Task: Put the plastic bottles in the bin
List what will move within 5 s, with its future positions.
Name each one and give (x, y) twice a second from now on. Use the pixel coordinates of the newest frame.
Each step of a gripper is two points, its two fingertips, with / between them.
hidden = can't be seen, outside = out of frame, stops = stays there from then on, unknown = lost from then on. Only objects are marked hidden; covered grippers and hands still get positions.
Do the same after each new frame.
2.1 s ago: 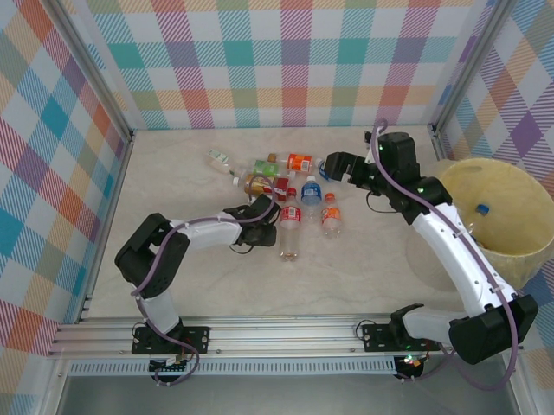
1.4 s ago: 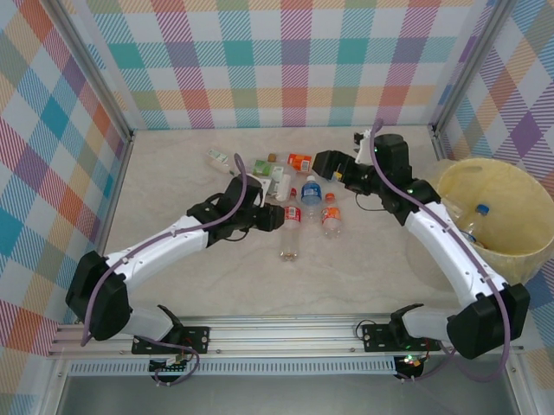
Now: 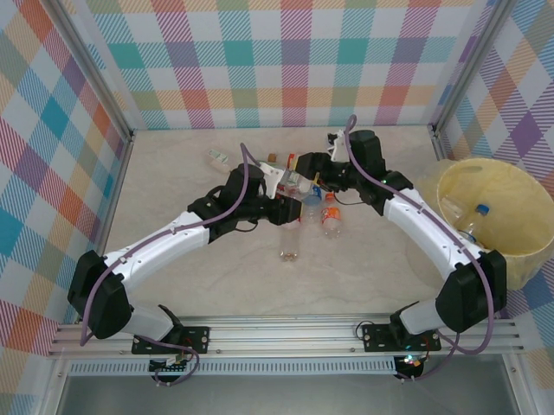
clear bottle with green neck band: (299, 180) (328, 174) (383, 152) (436, 138) (486, 173) hidden hidden hidden hidden (486, 240) (486, 240)
robot's left gripper: (292, 204)/(302, 207) (294, 190)/(315, 198) (271, 181)/(296, 184) (253, 184)/(280, 179) (251, 192)/(278, 183) (259, 193)/(285, 184) (260, 194)/(286, 184) (259, 197)/(285, 187) (250, 205)/(277, 194) (238, 214)/(263, 198) (229, 219)/(254, 201)
robot's right gripper: (295, 166)/(305, 173) (314, 159)/(326, 163) (382, 134)/(399, 139) (438, 116)/(460, 121) (487, 146)/(509, 155) (517, 185)/(542, 194) (519, 196)/(552, 210) (504, 180)/(546, 202) (420, 146)/(457, 160) (328, 177)/(359, 179) (325, 216)/(349, 217)

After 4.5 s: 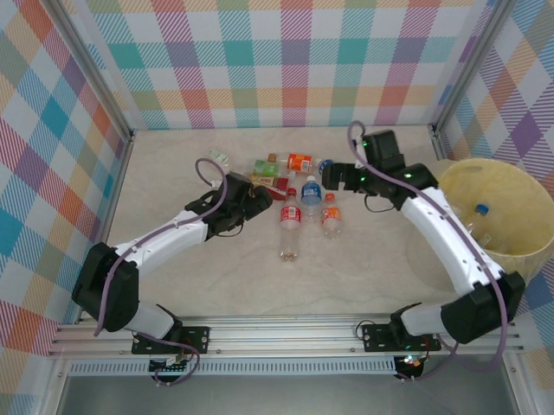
small bottle with orange cap: (331, 216) (331, 216) (333, 214) (334, 213) (337, 194) (360, 164) (423, 135) hidden hidden hidden hidden
robot's left gripper: (239, 214)/(264, 198) (229, 219)/(254, 201) (229, 220)/(254, 202) (230, 221)/(254, 203) (234, 224)/(259, 207) (243, 218)/(267, 203) (244, 219)/(268, 203) (245, 217)/(269, 202) stops
robot's right gripper: (328, 176)/(360, 178) (325, 216)/(349, 217) (327, 217)/(347, 218) (327, 218)/(346, 217) (332, 202)/(348, 201) (345, 173)/(361, 173) (409, 136)/(424, 140) (459, 143)/(476, 152) (491, 183)/(510, 194) (496, 208)/(518, 225) (488, 197)/(522, 224)

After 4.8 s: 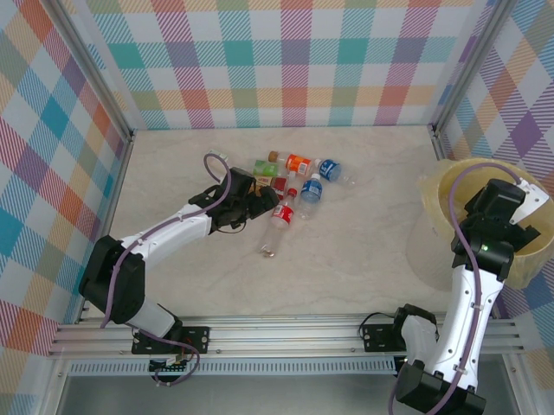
blue-label bottle with white cap: (310, 196) (310, 196) (310, 196) (310, 196) (310, 196) (309, 196) (312, 196) (314, 196) (316, 195) (327, 164) (369, 140)
red-label cola bottle: (280, 223) (280, 223) (280, 223) (280, 223) (280, 223) (280, 223) (280, 223) (282, 225) (286, 227) (291, 228) (296, 229)
robot's left gripper: (246, 214)/(271, 200) (248, 215)/(273, 201) (246, 215)/(272, 201) (222, 217)/(246, 197) (215, 227)/(238, 206) (217, 226)/(240, 205) (218, 227)/(241, 206) (219, 228)/(243, 208) (221, 229)/(245, 210) (233, 220)/(256, 202) (264, 213)/(293, 209)
robot's right gripper: (495, 200)/(525, 226) (473, 185)/(508, 211) (429, 161)/(459, 179) (357, 161)/(385, 168) (307, 186)/(336, 192) (302, 188)/(326, 195) (305, 190)/(328, 197) (302, 197)/(325, 202) (308, 196)/(324, 198) (317, 166)/(335, 168) (353, 136)/(372, 139)

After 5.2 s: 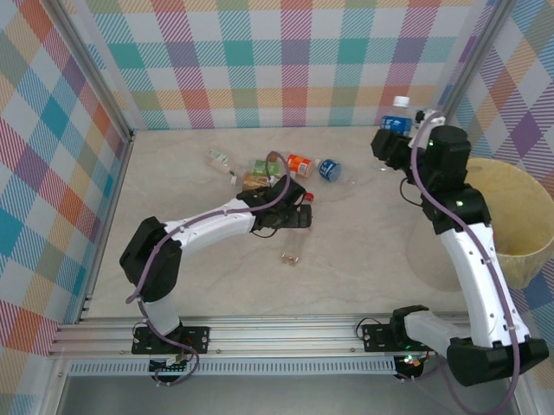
blue-label bottle with white cap: (394, 133) (469, 138) (488, 169) (497, 188) (487, 198) (474, 210) hidden hidden hidden hidden hidden
robot's left gripper: (272, 215)/(303, 216) (272, 219)/(302, 223) (274, 218)/(304, 222) (269, 217)/(299, 219) (260, 219)/(289, 221) (258, 215)/(289, 216) (247, 211)/(278, 205) (230, 200)/(255, 182) (234, 195)/(249, 170) (243, 194)/(254, 172) (236, 204)/(247, 184)
robot's right gripper: (379, 133)/(397, 138) (452, 136)/(472, 147) (497, 169)/(518, 184) (491, 185)/(511, 200) (485, 186)/(510, 204) (481, 177)/(510, 200) (458, 153)/(486, 176) (384, 150)/(407, 156) (358, 154)/(381, 158) stops

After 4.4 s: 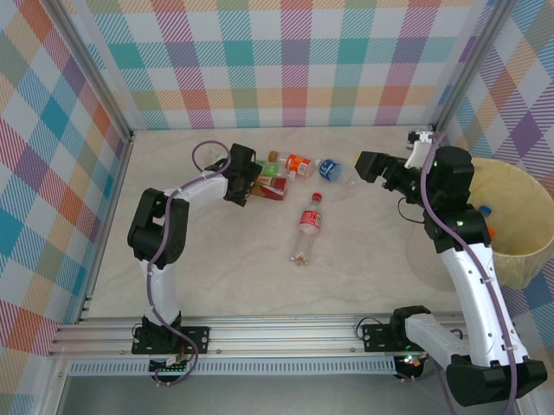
red and gold tea bottle: (261, 185) (259, 188) (258, 191) (256, 195) (256, 195) (257, 189) (261, 193) (281, 187) (300, 181) (309, 179) (319, 175)
robot's left gripper: (243, 195)/(254, 172) (240, 199)/(250, 180) (231, 202)/(247, 178) (231, 168)/(260, 167) (238, 183)/(259, 196) (239, 186)/(257, 201) (244, 192)/(259, 203) (269, 196)/(285, 202) (295, 190)/(304, 194) (300, 193)/(306, 196) (296, 188)/(308, 193)
robot's right gripper: (359, 154)/(383, 158) (359, 155)/(384, 159) (358, 156)/(383, 160) (359, 157)/(385, 160) (361, 158)/(388, 161) (361, 158)/(388, 161) (359, 158)/(385, 162) (325, 178)/(346, 183) (312, 170)/(330, 171) (307, 167)/(317, 165) (316, 159)/(329, 159)

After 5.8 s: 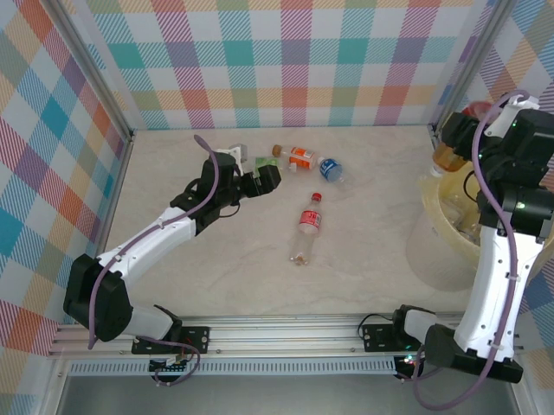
red and gold tea bottle: (458, 139) (478, 168) (479, 185) (474, 201) (469, 220) hidden (464, 227) stops
clear blue-label bottle: (333, 173) (333, 173) (333, 173) (333, 173) (333, 173) (333, 173) (333, 173) (333, 173) (334, 173) (337, 169) (343, 156)
robot's left gripper: (250, 179)/(276, 172) (245, 179)/(271, 172) (247, 182)/(273, 174) (247, 184)/(274, 175) (243, 185)/(269, 175) (238, 187)/(262, 173) (231, 198)/(256, 183) (224, 207)/(248, 191) (220, 207)/(245, 191) stops
robot's right gripper: (457, 119)/(483, 128) (480, 145)/(510, 156) (478, 162)/(508, 170) (458, 177)/(499, 187) (452, 171)/(494, 184) (376, 148)/(408, 153) (330, 169)/(359, 166) (326, 176)/(352, 168) (325, 178)/(346, 169) (333, 184)/(349, 178) (340, 160)/(357, 157)

